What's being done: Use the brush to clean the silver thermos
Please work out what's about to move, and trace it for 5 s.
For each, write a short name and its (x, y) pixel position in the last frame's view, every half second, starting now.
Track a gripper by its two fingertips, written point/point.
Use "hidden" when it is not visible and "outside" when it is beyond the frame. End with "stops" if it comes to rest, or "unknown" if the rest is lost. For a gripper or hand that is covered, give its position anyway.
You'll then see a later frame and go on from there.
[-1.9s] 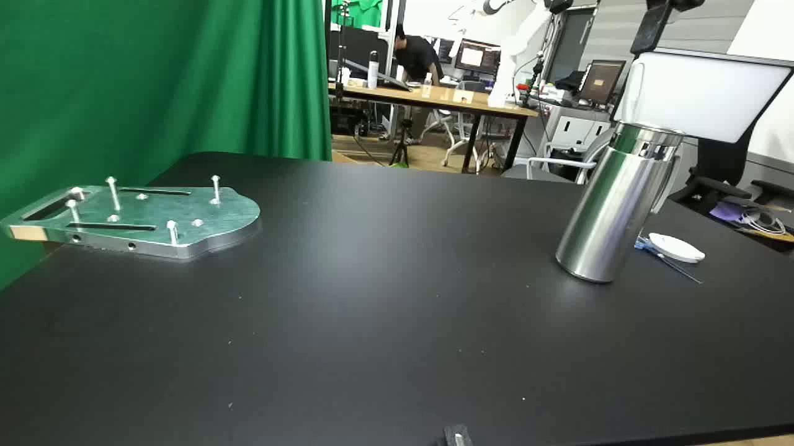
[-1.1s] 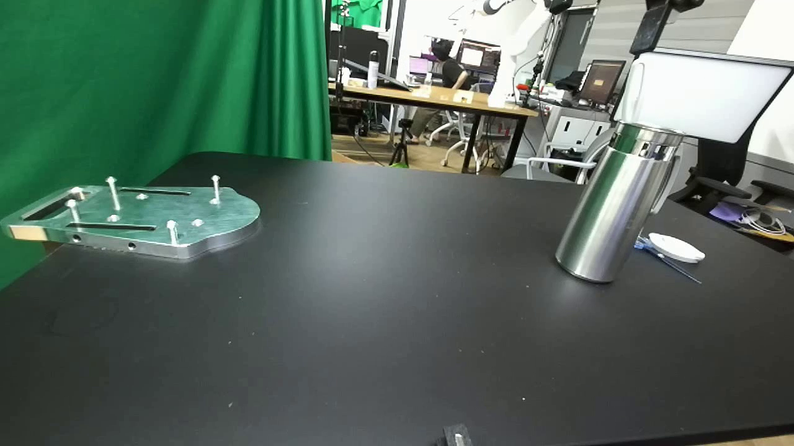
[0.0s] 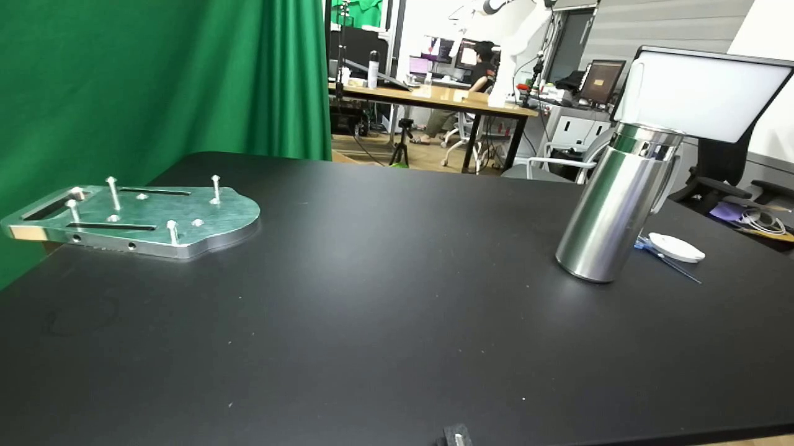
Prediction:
gripper: outside (705, 30)/(712, 20) (677, 52)/(686, 44) (658, 81)/(665, 76) (652, 85)/(655, 81) (652, 85)/(655, 82) (653, 84)/(657, 82) (645, 88)/(649, 90) (642, 100)/(645, 103) (645, 105)/(645, 106) (636, 96)/(637, 96)

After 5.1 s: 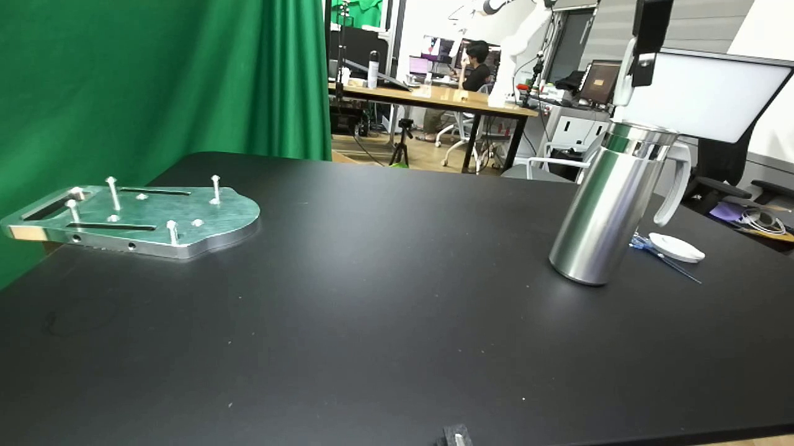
silver thermos: (613, 203) (605, 201) (597, 198) (594, 197) (594, 197) (591, 196) (586, 194) (582, 192) (582, 192) (578, 189) (572, 186)
white bottle brush: (610, 142) (633, 97) (650, 72) (644, 86) (618, 131) (618, 118) (634, 84) (640, 86) (626, 122) (624, 110) (628, 79)
gripper: (638, 85)/(639, 86) (666, 36)/(668, 36) outside (678, 39)/(680, 39) (647, 92)/(648, 92) (651, 71)/(652, 72) (677, 21)/(678, 21) (682, 18)/(683, 18) (663, 75)/(664, 76) (654, 87)/(655, 88) (666, 34)/(666, 34)

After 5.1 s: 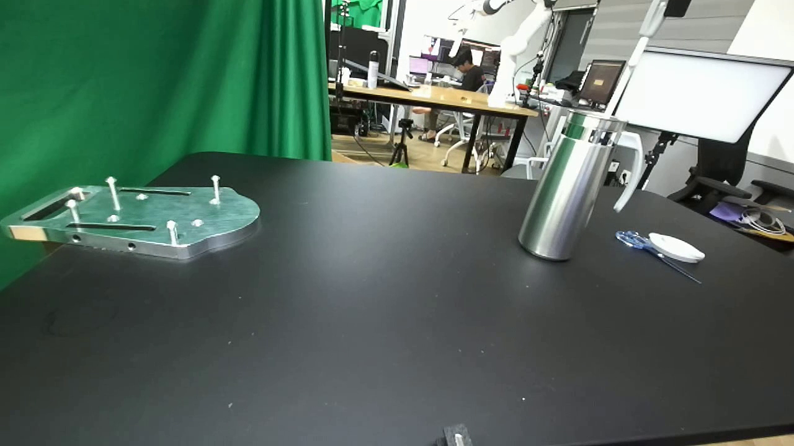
silver thermos: (571, 185) (567, 183) (567, 183) (567, 183) (567, 183) (566, 183) (555, 179) stops
white bottle brush: (629, 71) (630, 70) (614, 107) (600, 136) (614, 89) (628, 52) (603, 89) (588, 126) (597, 104) (606, 80) (608, 72)
gripper: (671, 15)/(672, 15) (678, 10)/(679, 10) (648, 82)/(648, 82) (634, 94)/(634, 94) (656, 36)/(657, 35) outside (647, 44)/(646, 43) (628, 87)/(627, 86) (639, 61)/(639, 60) (671, 2)/(672, 1) (659, 19)/(660, 18)

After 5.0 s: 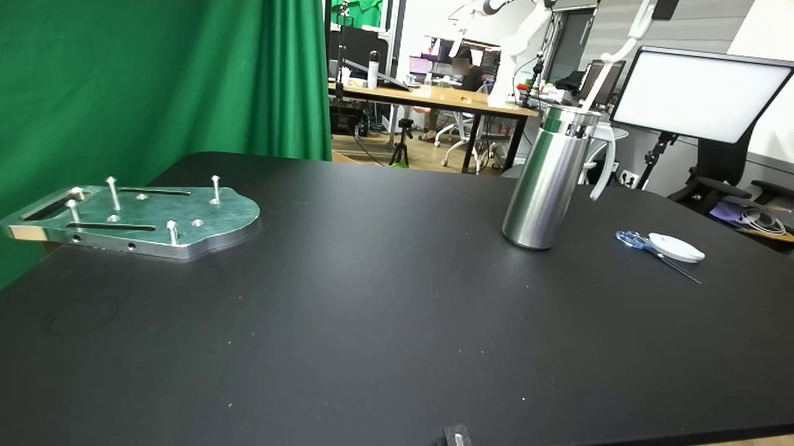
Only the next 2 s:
white bottle brush: (608, 72) (594, 108) (582, 142) (578, 144) (575, 145)
gripper: (659, 19)/(660, 18) (634, 62)/(634, 62) (621, 95)/(621, 95) (617, 92)/(619, 90) (644, 30)/(654, 22)

